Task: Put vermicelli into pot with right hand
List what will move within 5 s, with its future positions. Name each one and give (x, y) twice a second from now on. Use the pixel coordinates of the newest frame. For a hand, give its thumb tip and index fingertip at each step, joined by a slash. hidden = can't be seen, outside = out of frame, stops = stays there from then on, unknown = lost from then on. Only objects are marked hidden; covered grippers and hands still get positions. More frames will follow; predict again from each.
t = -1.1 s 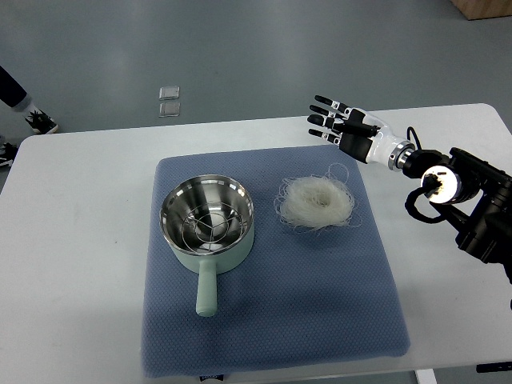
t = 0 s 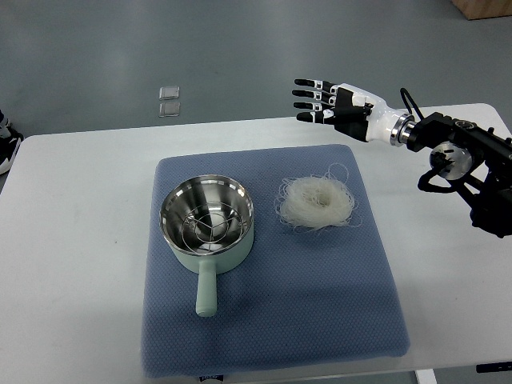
white vermicelli bundle: (317, 202) (317, 202) (317, 202) (316, 204) (315, 207) (314, 204) (304, 183) (259, 151) (209, 157) (207, 201) (211, 219)
black and white robot hand: (323, 121)/(294, 82) (302, 157)/(290, 111) (329, 193)/(297, 146) (327, 214)/(295, 169) (325, 227)/(293, 183) (321, 212)/(299, 178) (312, 181)/(293, 153) (271, 148)/(249, 116) (221, 151)/(194, 118) (215, 190)/(177, 145) (229, 197)/(184, 142)

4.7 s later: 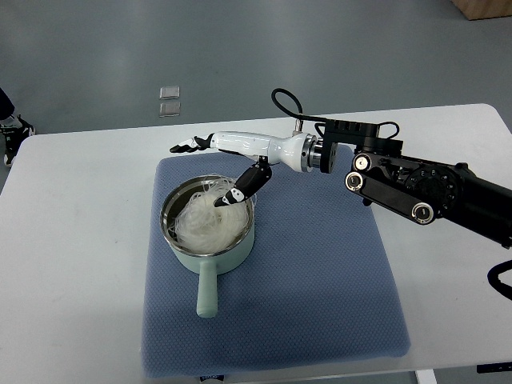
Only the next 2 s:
black and white robot hand: (215, 205)/(170, 150) (238, 192)/(193, 136) (271, 151)/(258, 104) (317, 148)/(297, 114) (326, 151)/(303, 120)

